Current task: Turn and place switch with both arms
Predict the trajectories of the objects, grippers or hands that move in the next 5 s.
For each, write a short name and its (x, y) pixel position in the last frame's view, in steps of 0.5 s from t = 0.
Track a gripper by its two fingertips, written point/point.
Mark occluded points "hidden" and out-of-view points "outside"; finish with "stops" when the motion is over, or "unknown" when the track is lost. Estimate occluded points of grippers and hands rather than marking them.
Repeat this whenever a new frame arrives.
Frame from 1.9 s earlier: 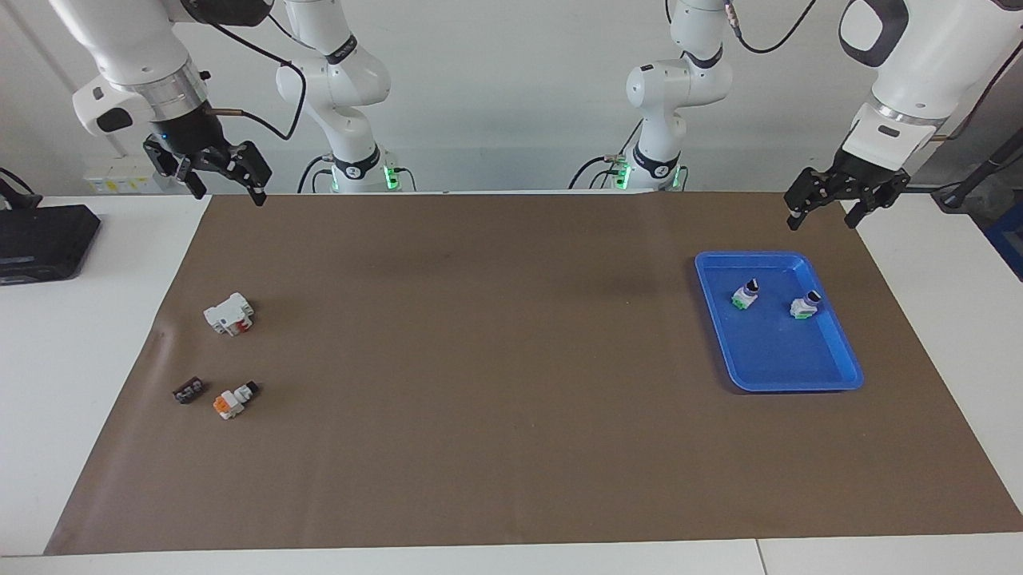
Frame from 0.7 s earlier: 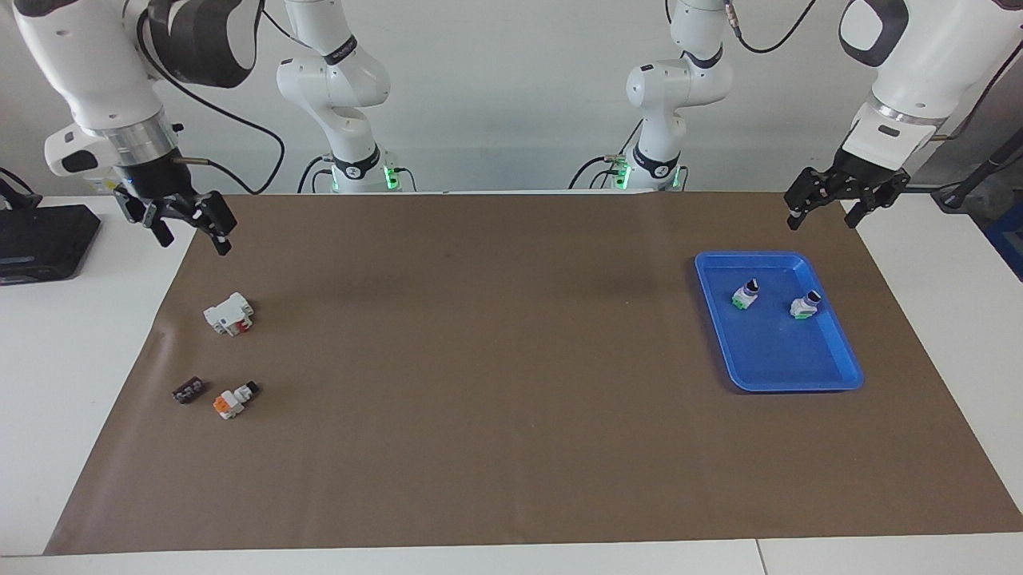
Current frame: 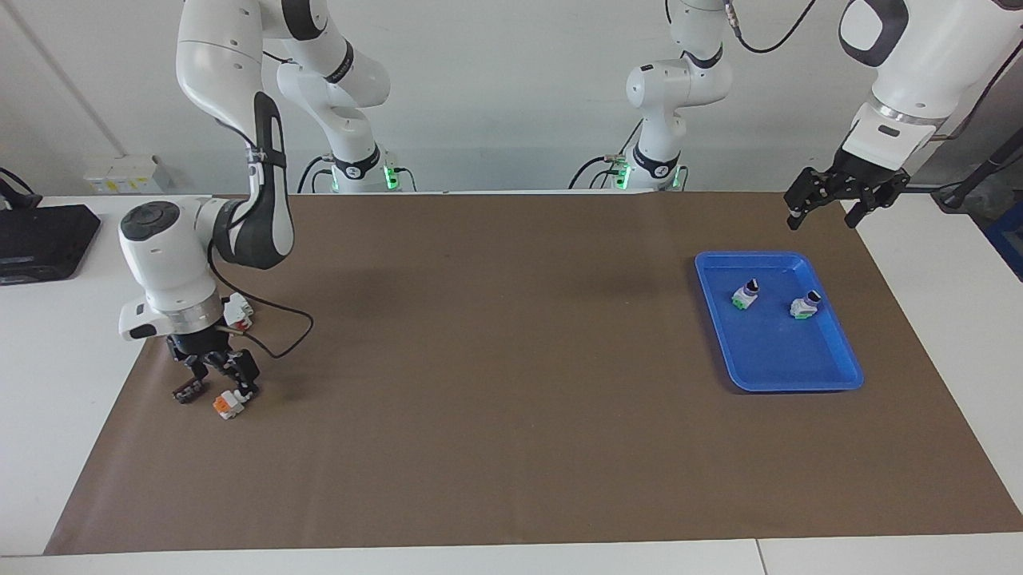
white and orange switch with black knob: (235, 399) (233, 401) (233, 401) (279, 386) (367, 360) (513, 316) (599, 283) (609, 274) (613, 270) stops
robot's left gripper: (795, 226)/(849, 224) (795, 226)/(849, 224) (795, 226)/(849, 224) (795, 226)/(849, 224) (795, 226)/(849, 224) (795, 226)/(849, 224) (790, 226)/(844, 224) (786, 226)/(840, 225) (735, 229)/(776, 228) (693, 234)/(717, 235) (660, 235)/(672, 235)
robot's right gripper: (205, 380)/(246, 394) (207, 392)/(243, 409) (220, 396)/(243, 409) (237, 393)/(251, 402) (369, 358)/(376, 372) (520, 312)/(524, 328) (608, 271)/(614, 284) (607, 271)/(613, 284) (615, 268)/(621, 281) stops

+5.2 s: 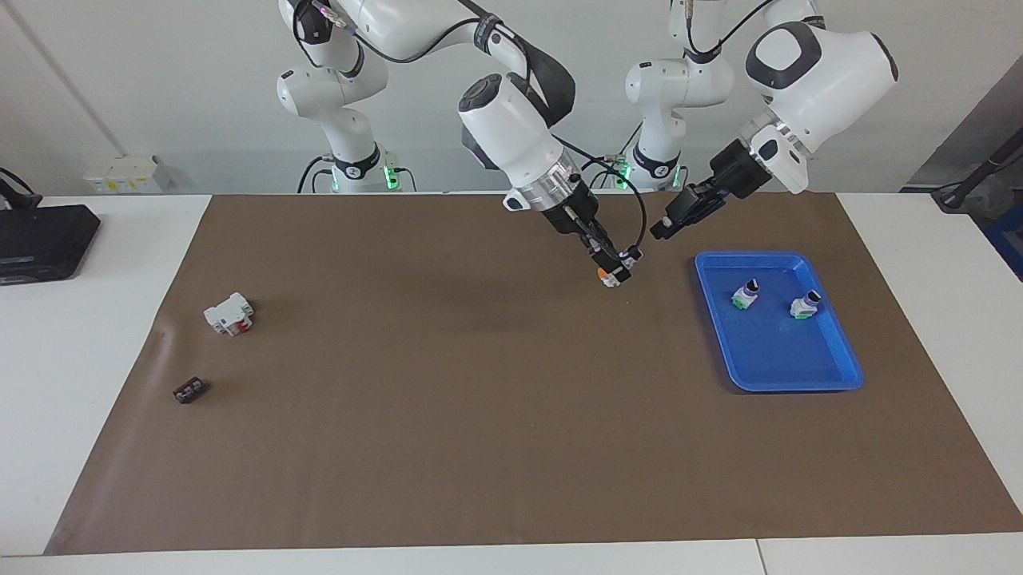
robot's left gripper: (656, 235)/(664, 235) (640, 243)/(645, 243) (644, 251)/(648, 251) (636, 253)/(639, 252) (634, 254)/(637, 254) (637, 258)/(639, 258) stops

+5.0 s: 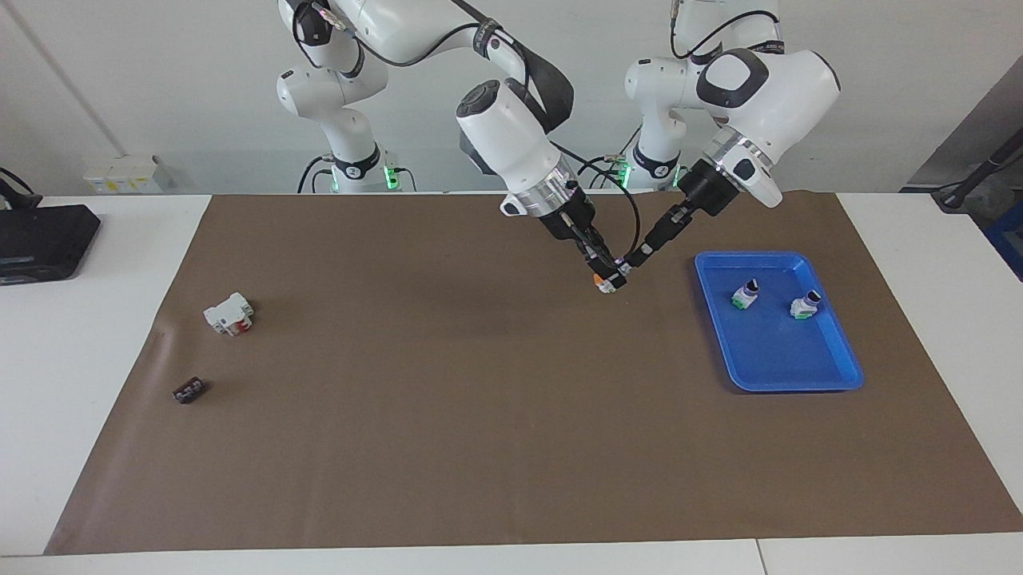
white and orange switch with black knob: (614, 275) (612, 276) (611, 279) (609, 282) (609, 283) (613, 286) (643, 297) (686, 307) (745, 312) (787, 318) (789, 320)
robot's left gripper: (635, 263)/(635, 263) (634, 265)/(633, 263) (634, 266)/(631, 262) (633, 268)/(629, 264) (633, 269)/(629, 264) (634, 269)/(630, 266) (646, 279)/(641, 275) (682, 293)/(678, 289) (765, 298)/(761, 295) (808, 307)/(807, 304) (801, 314)/(803, 311)
robot's right gripper: (615, 273)/(621, 285) (613, 274)/(619, 287) (612, 276)/(618, 288) (611, 278)/(617, 291) (612, 279)/(618, 292) (612, 278)/(619, 292) (598, 266)/(614, 292) (457, 295)/(495, 312) (292, 280)/(343, 288) (204, 204)/(260, 210) (201, 203)/(256, 208)

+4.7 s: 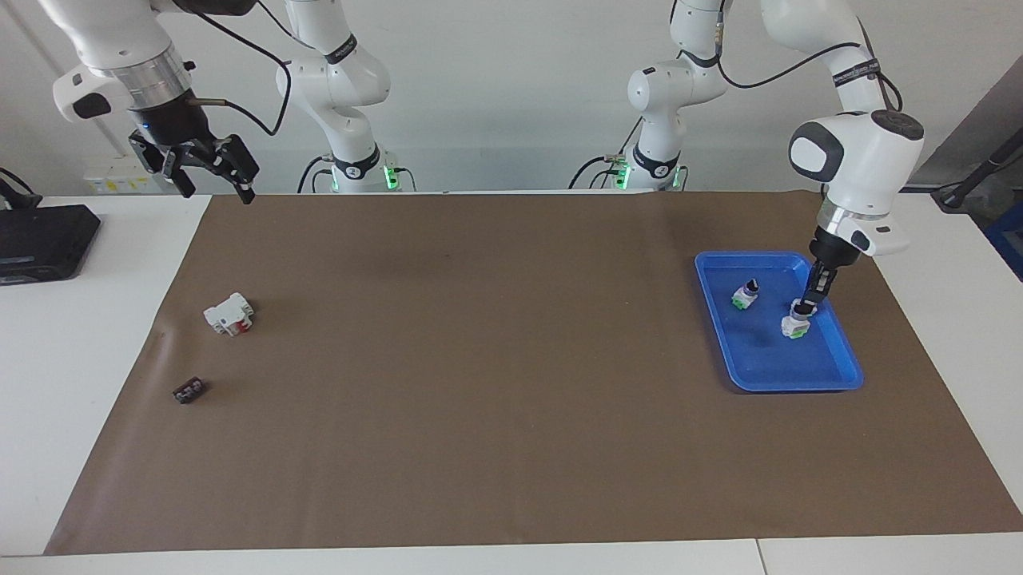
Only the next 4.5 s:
white and orange switch with black knob: (796, 323) (783, 317) (774, 310) (770, 304) (762, 299) stops
robot's left gripper: (806, 312)/(807, 309) (795, 311)/(797, 308) (780, 304)/(781, 301) (781, 296)/(783, 294) (771, 295)/(773, 293) (766, 289)/(769, 287) (765, 288)/(771, 285) (770, 290)/(791, 279) (752, 292)/(787, 284) (753, 241)/(803, 240)

